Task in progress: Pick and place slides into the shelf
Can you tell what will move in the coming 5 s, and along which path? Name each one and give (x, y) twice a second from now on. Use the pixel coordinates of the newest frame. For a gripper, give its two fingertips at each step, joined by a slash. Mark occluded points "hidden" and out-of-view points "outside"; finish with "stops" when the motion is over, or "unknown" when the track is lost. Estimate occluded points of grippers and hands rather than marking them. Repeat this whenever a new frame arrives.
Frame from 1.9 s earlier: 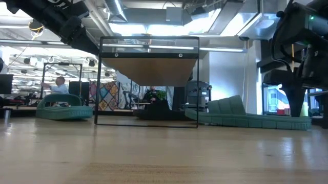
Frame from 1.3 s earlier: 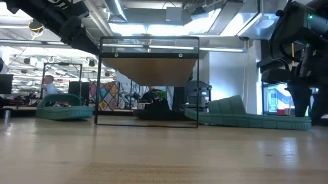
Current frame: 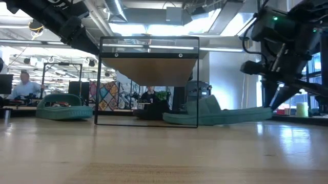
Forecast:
green slide sandal: (216, 114) (201, 113) (187, 113) (174, 113) (170, 113) (170, 113) (170, 113) (171, 113) (170, 113) (168, 114) (167, 114)
robot's right gripper: (266, 111)/(269, 112) (248, 111)/(251, 112) (228, 115)/(231, 117) (220, 115)/(222, 117) (218, 114)/(220, 116) (217, 113)/(219, 115) (217, 113)/(219, 114) (218, 114)/(220, 116) (212, 110)/(218, 114) (210, 108)/(218, 115) (214, 93)/(225, 102)

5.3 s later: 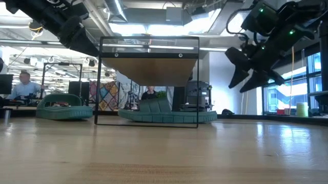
robot's left gripper: (96, 56)/(97, 55) (91, 72)/(93, 69) (90, 73)/(93, 69) (90, 73)/(94, 68) (90, 77)/(91, 75) (80, 83)/(83, 84) (75, 90)/(77, 92) (74, 90)/(78, 93) (70, 85)/(74, 89) (58, 90)/(63, 95) (49, 95)/(54, 101)
robot's right gripper: (230, 88)/(240, 92) (229, 92)/(237, 94) (220, 100)/(227, 100) (214, 97)/(219, 95) (213, 97)/(219, 95) (213, 96)/(218, 94) (212, 95)/(217, 93) (212, 95)/(218, 93) (208, 91)/(214, 90) stops

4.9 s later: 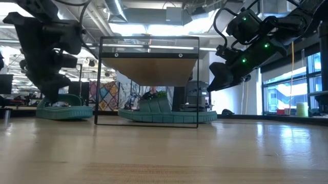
green slide sandal: (63, 108) (63, 108) (63, 108) (64, 103) (71, 83) (82, 51) (94, 20) (120, 18) (127, 18) (144, 16) (167, 13)
robot's left gripper: (49, 95)/(55, 100) (49, 95)/(55, 101) (51, 96)/(55, 100) (53, 98)/(54, 98) (62, 80)/(62, 80) (68, 50)/(68, 50) (96, 20)/(96, 20) (117, 7)/(117, 7) (123, 7)/(123, 7) (140, 7)/(140, 7) (160, 2)/(160, 2)
robot's right gripper: (208, 91)/(214, 90) (208, 91)/(214, 90) (208, 91)/(214, 90) (208, 91)/(215, 90) (208, 91)/(215, 90) (208, 91)/(215, 90) (208, 90)/(214, 90) (191, 62)/(195, 68) (192, 18)/(194, 30) (190, 13)/(191, 28) (189, 8)/(189, 29)

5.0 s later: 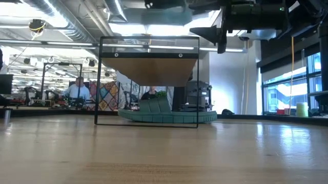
green slide sandal: (167, 13) (167, 12) (168, 12) (168, 12) (168, 12) (173, 11) (186, 9) (200, 6) (221, 24) (248, 54) (274, 70)
robot's left gripper: (160, 2)/(160, 2) outside outside outside outside outside outside outside (124, 6)/(124, 4) (104, 28)/(101, 22) (95, 33)/(92, 27)
robot's right gripper: (189, 8)/(189, 29) (177, 3)/(178, 26) (156, 4)/(160, 24) (157, 12)/(159, 21) (157, 14)/(159, 21) (157, 14)/(159, 21) (157, 12)/(159, 19) (178, 10)/(179, 16) (225, 16)/(226, 23) (272, 43)/(273, 49) outside

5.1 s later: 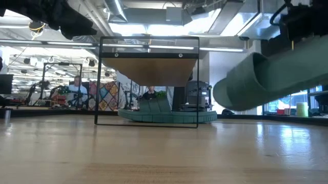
green slide sandal: (279, 73) (294, 109) (295, 111) (297, 112) (296, 114) (294, 118) (292, 120) stops

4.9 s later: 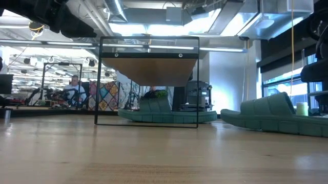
green slide sandal: (167, 114) (167, 114) (167, 114) (166, 114) (166, 114) (166, 114) (160, 114) (156, 113) stops
green slide sandal: (289, 120) (290, 119) (291, 119) (289, 118) (271, 116) (249, 116) (227, 115) (220, 115) stops
robot's left gripper: (95, 37)/(92, 33) (95, 37)/(92, 34) (95, 37)/(92, 34) (95, 37)/(92, 34) (94, 38)/(92, 35) (94, 39)/(91, 35) (94, 39)/(91, 35) (85, 58)/(87, 57) (95, 78)/(94, 78) (99, 97)/(100, 101) (104, 104)/(106, 107)
robot's right gripper: outside outside outside outside outside (305, 110)/(305, 110) (278, 111)/(278, 111) (269, 116)/(269, 116) stops

